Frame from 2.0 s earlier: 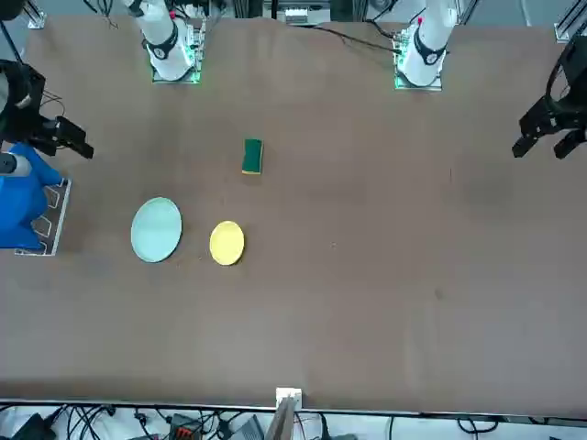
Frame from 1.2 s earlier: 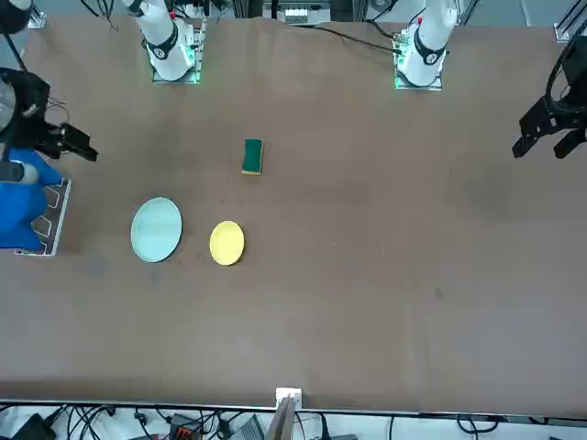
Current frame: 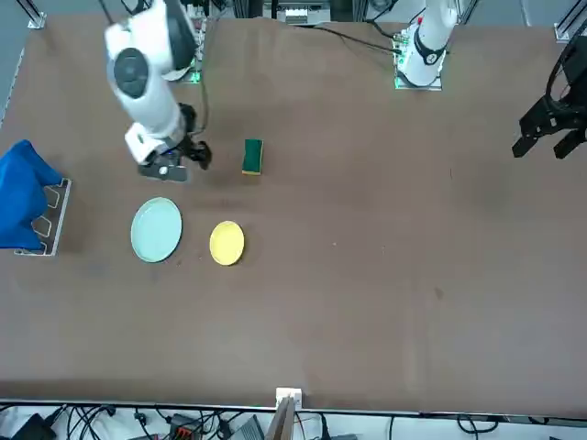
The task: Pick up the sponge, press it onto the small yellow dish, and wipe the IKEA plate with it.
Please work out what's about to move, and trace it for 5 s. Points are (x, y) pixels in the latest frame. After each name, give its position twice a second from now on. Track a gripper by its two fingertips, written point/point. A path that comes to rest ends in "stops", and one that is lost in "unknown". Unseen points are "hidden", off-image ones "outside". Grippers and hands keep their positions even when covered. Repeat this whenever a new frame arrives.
green and yellow sponge: (252, 157) (252, 157) (252, 157) (252, 157) (252, 157) (252, 157) (252, 157) (252, 157) (252, 157) (247, 164) (238, 177)
left gripper: (205, 168)/(209, 157) (230, 172)/(236, 160) (244, 170)/(255, 165) (244, 165)/(264, 163) (242, 162)/(267, 161) (239, 159)/(269, 160) (241, 159)/(266, 161) (243, 159)/(264, 161) (245, 159)/(261, 160) (239, 165)/(256, 166) (230, 179)/(246, 180)

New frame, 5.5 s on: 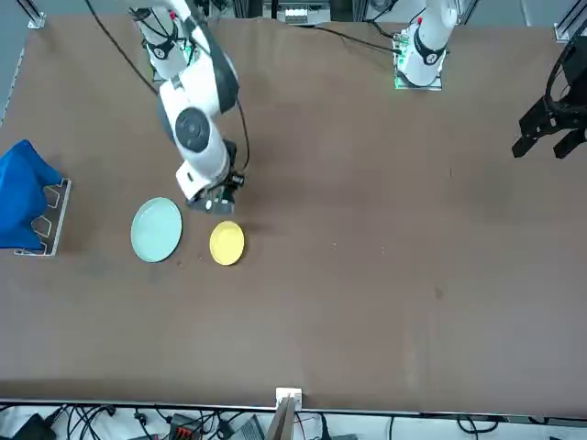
green and yellow sponge: (228, 191) (226, 211) (224, 226) (223, 236) (228, 238) (229, 238) (229, 239) (229, 240) stops
left gripper: (221, 192)/(237, 193) (219, 212)/(234, 213) (216, 227)/(232, 228) (216, 235)/(232, 236) (220, 237)/(237, 238) (221, 237)/(238, 238) (222, 238)/(238, 239) stops

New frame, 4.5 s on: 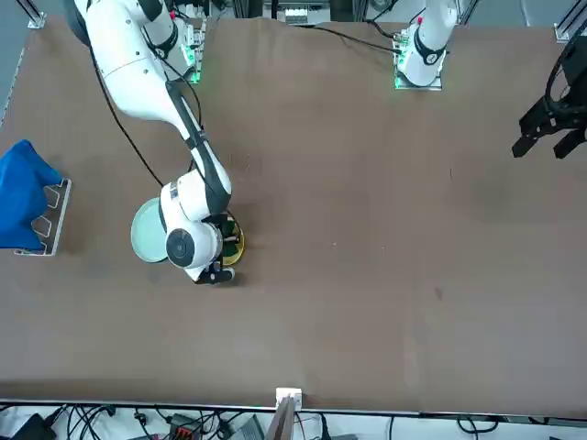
green and yellow sponge: (229, 241) (228, 243) (225, 246) (199, 236) (171, 232) (166, 229) (162, 225) (158, 222) (158, 220) (159, 217) (147, 217)
left gripper: (222, 240)/(238, 241) (220, 242)/(237, 243) (217, 244)/(234, 244) (192, 235)/(208, 235) (163, 231)/(180, 231) (159, 228)/(175, 228) (155, 225)/(171, 224) (150, 222)/(166, 221) (151, 220)/(167, 219) (151, 218)/(167, 217) (139, 219)/(155, 217)

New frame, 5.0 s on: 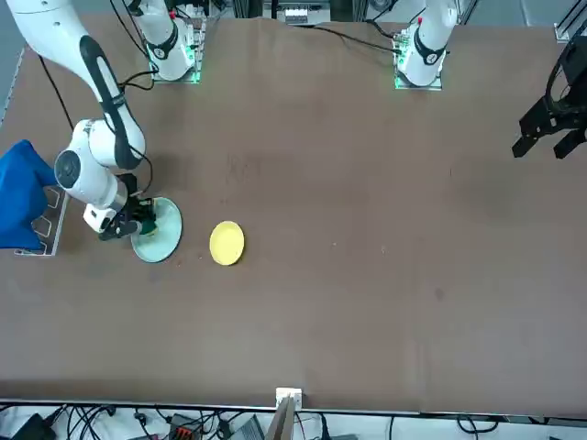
green and yellow sponge: (147, 217) (141, 222) (140, 233) (147, 241) (162, 242) (168, 236) (168, 224) (160, 216) (147, 219) (141, 229) (148, 241)
left gripper: (139, 219)/(155, 217) (134, 224)/(150, 221) (133, 234)/(149, 231) (140, 242)/(156, 239) (155, 243)/(171, 240) (161, 237)/(177, 234) (161, 225)/(177, 223) (152, 218)/(168, 215) (140, 222)/(156, 218) (134, 232)/(150, 227) (141, 243)/(157, 239)

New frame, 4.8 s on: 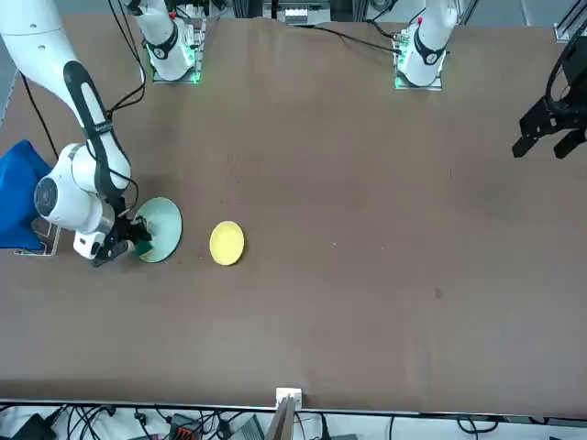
green and yellow sponge: (142, 238) (154, 243) (163, 245) (169, 243) (171, 238) (171, 230) (181, 213) (203, 196) (224, 184) (240, 174) (243, 167)
left gripper: (135, 241)/(150, 236) (146, 245)/(163, 241) (156, 247)/(172, 242) (161, 244)/(177, 241) (164, 239)/(179, 236) (164, 231)/(180, 228) (174, 214)/(191, 212) (196, 197)/(212, 196) (216, 184)/(233, 184) (232, 174)/(249, 174) (235, 166)/(253, 167)

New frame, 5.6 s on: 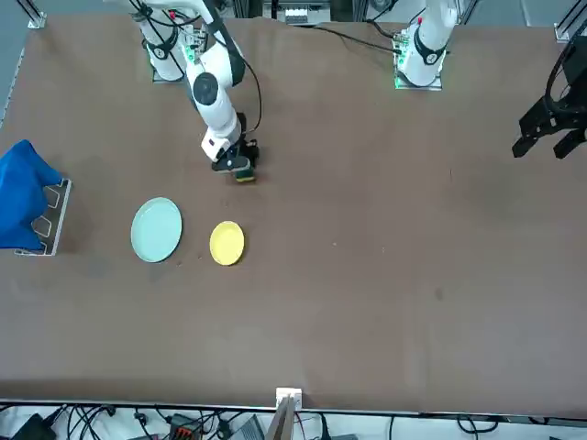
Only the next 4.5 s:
left gripper: (235, 165)/(257, 165) (232, 167)/(257, 167) (227, 176)/(253, 167) (206, 187)/(226, 175) (174, 197)/(186, 187) (142, 207)/(146, 200) (101, 192)/(105, 185) (77, 171)/(81, 163) (73, 167)/(76, 159) (80, 167)/(82, 159)

